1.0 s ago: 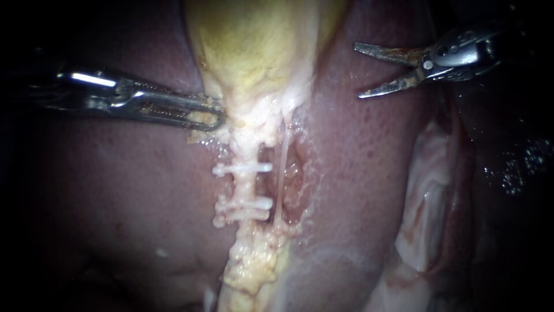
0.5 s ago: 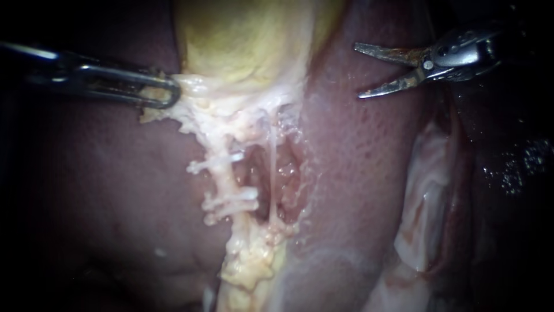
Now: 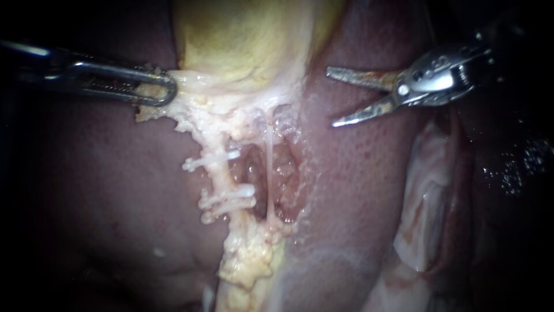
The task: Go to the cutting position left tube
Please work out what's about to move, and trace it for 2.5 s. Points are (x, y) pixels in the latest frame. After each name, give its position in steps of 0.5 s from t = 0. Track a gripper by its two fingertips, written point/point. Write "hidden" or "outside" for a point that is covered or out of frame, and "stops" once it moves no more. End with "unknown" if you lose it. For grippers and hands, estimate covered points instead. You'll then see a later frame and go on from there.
right gripper: (327, 71)/(332, 124) (271, 140)/(274, 191) (258, 154)/(262, 201) (235, 163)/(242, 210) (213, 174)/(207, 219) (175, 172)/(176, 213)

